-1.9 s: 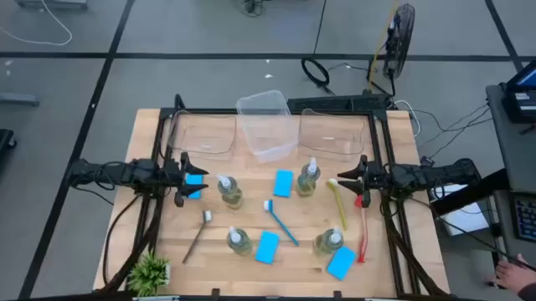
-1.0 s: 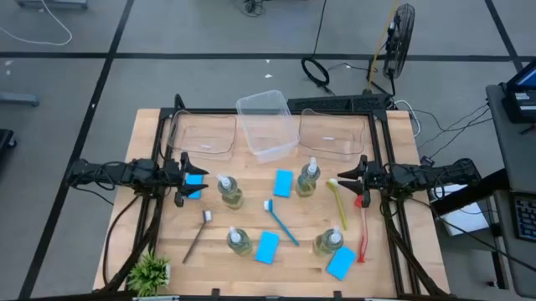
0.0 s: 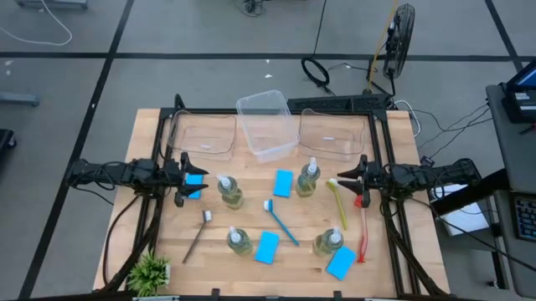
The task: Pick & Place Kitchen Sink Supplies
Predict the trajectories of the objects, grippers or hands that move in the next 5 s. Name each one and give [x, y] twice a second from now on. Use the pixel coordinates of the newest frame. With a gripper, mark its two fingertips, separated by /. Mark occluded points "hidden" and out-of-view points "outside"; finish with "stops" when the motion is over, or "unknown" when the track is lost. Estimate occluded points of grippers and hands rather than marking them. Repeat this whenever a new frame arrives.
robot's left gripper: [209, 174]/[208, 186] [209, 174]/[208, 186] [209, 174]/[208, 186] [209, 174]/[208, 186] [209, 174]/[208, 186] [209, 174]/[208, 186] [209, 174]/[208, 186] [209, 172]/[208, 185] [205, 167]/[203, 179] [189, 154]/[183, 166] [183, 151]/[178, 164]
robot's right gripper: [337, 183]/[337, 177] [337, 181]/[337, 174] [338, 172]/[339, 166] [345, 165]/[345, 160] [347, 163]/[347, 157] [344, 162]/[345, 155] [343, 163]/[343, 156] [329, 176]/[330, 167] [321, 178]/[323, 161] [310, 172]/[313, 157] [303, 173]/[305, 158]

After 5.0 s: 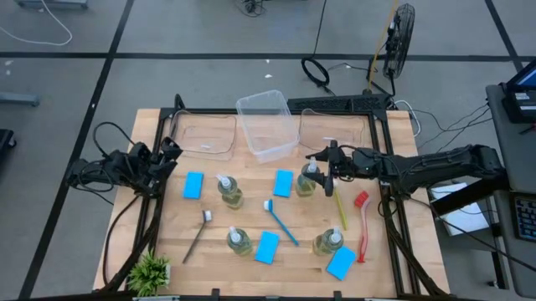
soap pump bottle: [307, 179] [307, 179] [307, 177] [304, 174] [297, 159] [289, 156] [287, 153] [286, 150] [285, 151] [283, 151] [280, 147]
robot's left gripper: [183, 151]/[178, 164] [184, 151]/[178, 164] [184, 142]/[180, 153] [180, 135]/[176, 144] [198, 128]/[199, 139] [229, 125]/[233, 137] [261, 130]/[264, 143] [281, 138]/[284, 154] [288, 135]/[292, 154] [288, 139]/[291, 152] [287, 135]/[290, 147]
robot's right gripper: [303, 173]/[305, 158] [302, 172]/[305, 160] [303, 168]/[304, 163] [301, 161]/[302, 156] [299, 145]/[300, 140] [289, 142]/[290, 136] [289, 136]/[290, 130] [289, 133]/[290, 127] [283, 136]/[284, 130] stops

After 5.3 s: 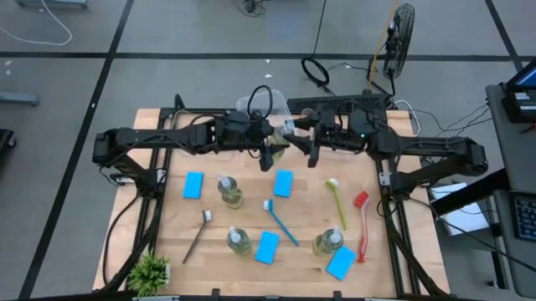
soap pump bottle: [279, 143] [258, 86] [261, 91] [261, 95] [260, 98] [258, 102] [258, 105] [261, 110] [263, 113] stops
robot's left gripper: [283, 127]/[287, 139] [257, 73]/[268, 81] [263, 77]/[274, 82] [257, 84]/[269, 87] [253, 88]/[264, 90] [250, 93]/[261, 93] [249, 94]/[264, 95] [248, 93]/[265, 94] [251, 94]/[268, 96] [254, 95]/[269, 98] [256, 95]/[265, 97]
robot's right gripper: [284, 139]/[286, 127] [299, 145]/[302, 133] [299, 149]/[302, 137] [299, 152]/[302, 141] stops

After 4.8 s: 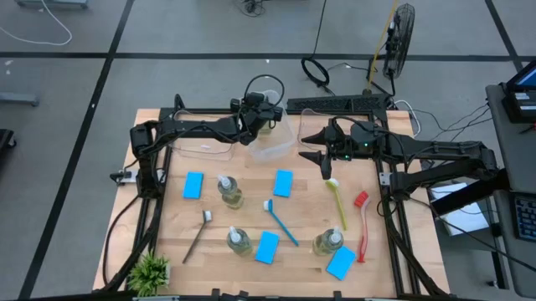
soap pump bottle: [263, 116] [263, 116] [258, 115] [256, 115] [254, 114] [252, 113] stops
robot's left gripper: [255, 95]/[266, 97] [257, 95]/[264, 96] [254, 93]/[261, 95] [253, 93]/[260, 95] [252, 92]/[261, 94] [248, 91]/[261, 94] [241, 89]/[253, 93] [238, 89]/[249, 93] [236, 89]/[249, 93] [231, 89]/[243, 92] [237, 108]/[249, 111]

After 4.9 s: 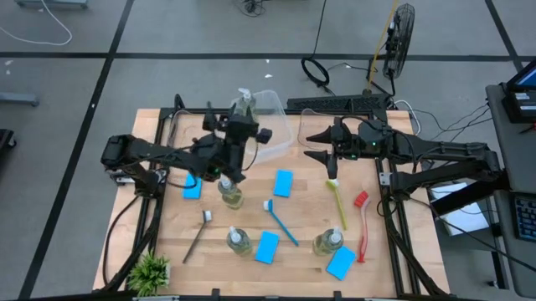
robot's left gripper: [237, 103]/[249, 106] [236, 134]/[248, 140] [223, 162]/[234, 171] [203, 143]/[213, 151] [210, 160]/[218, 167] [216, 171]/[222, 180] [226, 160]/[230, 169] [220, 173]/[224, 182] [212, 171]/[220, 185] [217, 178]/[226, 195] [223, 173]/[233, 190]

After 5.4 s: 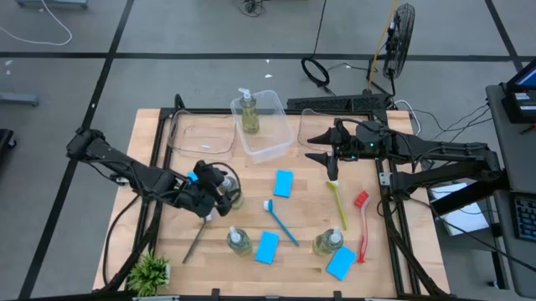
soap pump bottle: [230, 192] [231, 193] [231, 193] [234, 187] [244, 172] [246, 168] [247, 164] [250, 162] [253, 163] stops
robot's left gripper: [229, 173]/[240, 189] [234, 175]/[241, 186] [236, 178]/[239, 183] [236, 169]/[239, 174] [243, 147]/[246, 152] [246, 135]/[249, 139] [247, 133]/[249, 138] [247, 133]/[249, 137] [255, 137]/[257, 142] [255, 137]/[257, 141] [253, 133]/[256, 140]
robot's right gripper: [305, 154]/[308, 142] [305, 154]/[308, 142] [305, 154]/[308, 142] [305, 154]/[308, 142] [293, 165]/[293, 152] [274, 168]/[275, 149] [258, 164]/[259, 146] [250, 167]/[251, 148] [244, 169]/[245, 151] [247, 167]/[247, 156] [247, 166]/[248, 158]

